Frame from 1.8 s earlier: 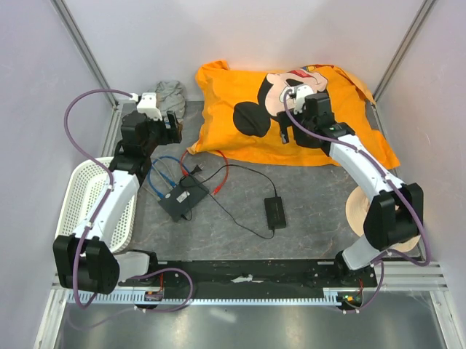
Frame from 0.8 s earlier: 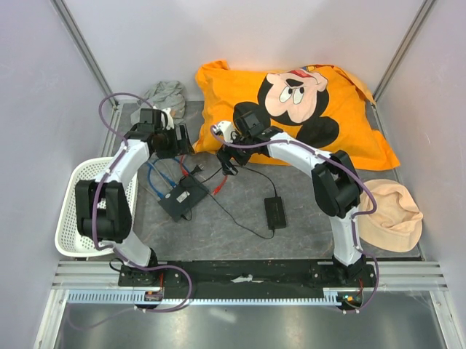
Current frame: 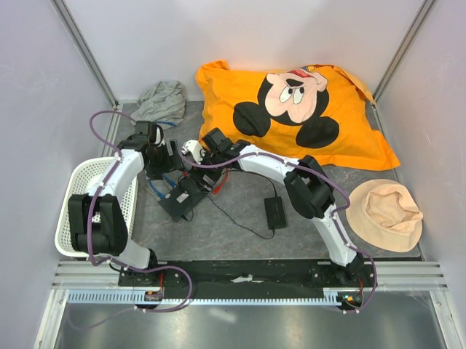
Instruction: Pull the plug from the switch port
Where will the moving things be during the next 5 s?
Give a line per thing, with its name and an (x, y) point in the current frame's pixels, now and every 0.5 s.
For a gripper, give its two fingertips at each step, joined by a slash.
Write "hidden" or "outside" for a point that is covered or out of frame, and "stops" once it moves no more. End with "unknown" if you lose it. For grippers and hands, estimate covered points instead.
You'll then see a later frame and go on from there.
black network switch: (183, 198) (182, 198) (190, 196) (198, 193) (202, 192) (202, 192) (202, 192) (201, 192) (199, 190) (190, 172) (193, 150)
blue ethernet cable: (162, 153) (159, 156) (154, 155) (152, 156) (152, 157) (152, 157) (152, 157) (152, 157) (151, 157) (158, 151) (160, 154)
blue ethernet cable: (158, 175) (158, 175) (164, 175) (169, 176) (171, 177) (171, 177) (171, 177) (171, 177) (169, 176) (166, 162) (158, 150)
red ethernet cable: (207, 167) (207, 167) (207, 166) (208, 166) (209, 166) (209, 166) (209, 166) (209, 166) (209, 166) (216, 169) (221, 173)
black power cord: (234, 174) (234, 174) (238, 173) (242, 172) (244, 172) (244, 172) (244, 172) (244, 172) (244, 173) (241, 175) (239, 169)
robot's left gripper: (164, 177)/(184, 170) (164, 190)/(184, 181) (161, 203)/(181, 193) (168, 207)/(187, 198) (164, 193)/(181, 184) (177, 194)/(191, 184) (176, 192)/(189, 182) (172, 190)/(185, 179) (171, 190)/(184, 179) (164, 170)/(180, 161) (143, 108)/(163, 105)
robot's right gripper: (199, 191)/(205, 174) (196, 195)/(204, 180) (200, 193)/(210, 183) (219, 180)/(232, 169) (228, 197)/(233, 173) (227, 201)/(225, 181) (220, 203)/(215, 188) (212, 195)/(207, 184) (210, 194)/(207, 187) (205, 182)/(205, 173) (204, 151)/(208, 146)

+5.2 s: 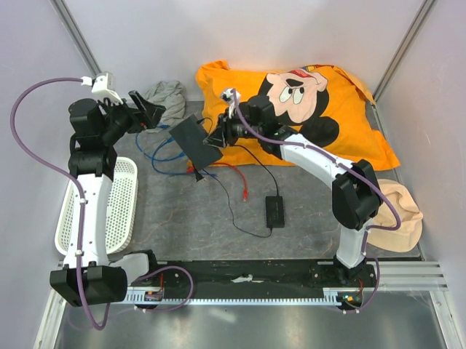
black network switch: (196, 142) (222, 166) (232, 189) (234, 199) (234, 199) (234, 199) (239, 201) stops
black power adapter: (275, 212) (276, 212) (279, 212) (281, 214) (281, 214) (281, 214) (282, 215) (285, 218) stops
blue ethernet cable: (160, 157) (182, 197) (186, 208) (186, 209) (186, 209) (186, 209) (192, 205) (194, 201) stops
blue ethernet cable: (155, 145) (175, 164) (180, 171) (181, 173) (181, 173) (182, 173) (189, 170) (195, 167) stops
red ethernet cable: (222, 175) (228, 193) (222, 197) (221, 197) (221, 197) (222, 197) (223, 196) stops
grey ethernet cable: hidden (183, 183) (189, 191) (191, 190) (191, 190) (192, 190) (199, 185) (203, 184) stops
black power cord: (239, 166) (253, 179) (257, 192) (260, 194) (262, 194) (262, 194) (264, 196) (267, 201) stops
robot's left gripper: (144, 110)/(163, 107) (152, 123)/(169, 119) (156, 135)/(173, 132) (172, 145)/(190, 147) (196, 170)/(212, 170) (209, 177)/(221, 175) (232, 176)/(243, 176) (226, 165)/(239, 167) (233, 189)/(233, 189) (240, 195)/(240, 195) (242, 192)/(242, 192)
robot's right gripper: (204, 142)/(208, 138) (230, 163)/(233, 165) (242, 189)/(245, 193) (239, 186)/(254, 191) (260, 171)/(276, 158) (264, 187)/(278, 172) (267, 174)/(284, 160) (272, 185)/(287, 171) (269, 197)/(279, 187) (264, 198)/(271, 191) (260, 198)/(266, 192)

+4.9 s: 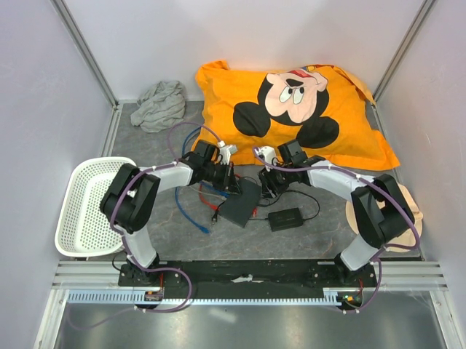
black network switch: (241, 202) (241, 202) (241, 202) (241, 202) (242, 202) (247, 202) (257, 202) (258, 201) (259, 202) (257, 204) (256, 206)
black power adapter: (285, 219) (285, 219) (285, 219) (285, 219) (285, 219) (285, 219) (294, 225) (295, 227) stops
blue ethernet cable: (195, 200) (195, 200) (195, 200) (195, 200) (196, 201) (199, 202) (206, 205) stops
blue ethernet cable: (197, 166) (197, 166) (197, 166) (197, 166) (197, 166) (200, 166) (206, 170) (207, 171) (208, 171) (207, 173) (206, 175)
grey ethernet cable: (205, 184) (205, 184) (205, 184) (205, 184) (205, 184) (209, 186) (217, 190) stops
black power cord: (268, 203) (268, 203) (268, 203) (268, 203) (269, 203) (272, 204) (283, 206) stops
robot's right gripper: (261, 197)/(267, 191) (261, 200)/(265, 195) (262, 197)/(263, 196) (264, 197)/(264, 197) (265, 197)/(265, 197) (270, 196)/(270, 196) (281, 195)/(281, 195) (294, 198)/(294, 198) (324, 189)/(324, 189) (346, 183)/(346, 183) (344, 176)/(344, 176)

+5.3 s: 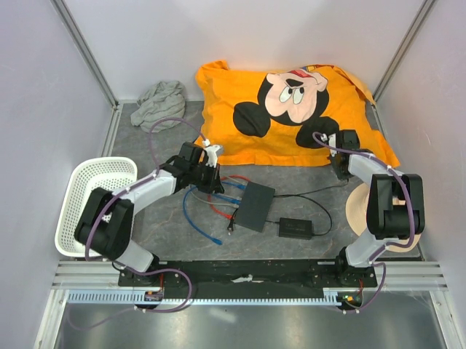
blue ethernet cable: (205, 209) (205, 209) (205, 209) (203, 218) (200, 228) (199, 232) stops
blue ethernet cable: (205, 176) (205, 176) (205, 176) (199, 182) (192, 189) stops
red ethernet cable: (229, 197) (229, 197) (229, 197) (226, 202) (222, 207) stops
grey ethernet cable: (215, 192) (215, 190) (215, 190) (209, 199) (203, 209) stops
robot's left gripper: (224, 191)/(224, 191) (229, 175)/(236, 178) (230, 170)/(236, 172) (221, 191)/(227, 192) (218, 190)/(223, 189) (223, 191)/(226, 190) (224, 192)/(227, 191) (226, 192)/(229, 191) stops
robot's right gripper: (345, 177)/(348, 176) (281, 172)/(296, 163) (263, 203)/(275, 197) (249, 192)/(259, 186) (250, 179)/(262, 168) (249, 193)/(250, 191) (247, 197)/(248, 195) stops

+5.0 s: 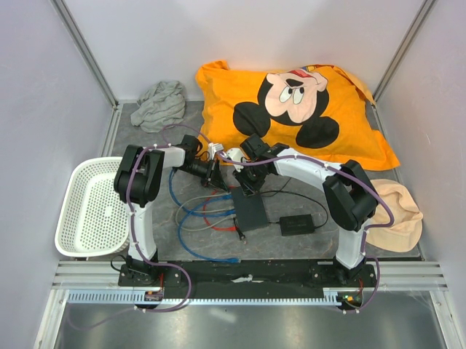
grey ethernet cable: (202, 212) (202, 213) (201, 217) (200, 219) (195, 212) (188, 201) (182, 197) (184, 200) stops
robot's left gripper: (229, 191)/(229, 191) (229, 192)/(229, 192) (225, 194)/(225, 194) (222, 198)/(222, 198) (213, 189)/(213, 189) (182, 164)/(182, 164) (160, 158)/(160, 158) (156, 153)/(163, 156) (197, 155)/(201, 155) (222, 184)/(225, 184) (229, 192)/(231, 191)

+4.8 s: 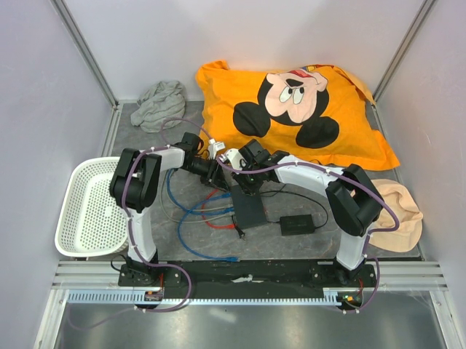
blue ethernet cable: (199, 231) (199, 231) (199, 231) (200, 231) (200, 231) (200, 231) (200, 232) (198, 233) (197, 232) (194, 231) (175, 203)
robot's left gripper: (227, 190)/(230, 189) (230, 193)/(231, 192) (230, 193)/(231, 193) (229, 195)/(230, 194) (230, 195)/(230, 194) (229, 195)/(230, 195) (226, 197)/(226, 197) (225, 199)/(225, 199) (220, 195)/(220, 195) (214, 193)/(214, 193) (195, 160)/(195, 160)

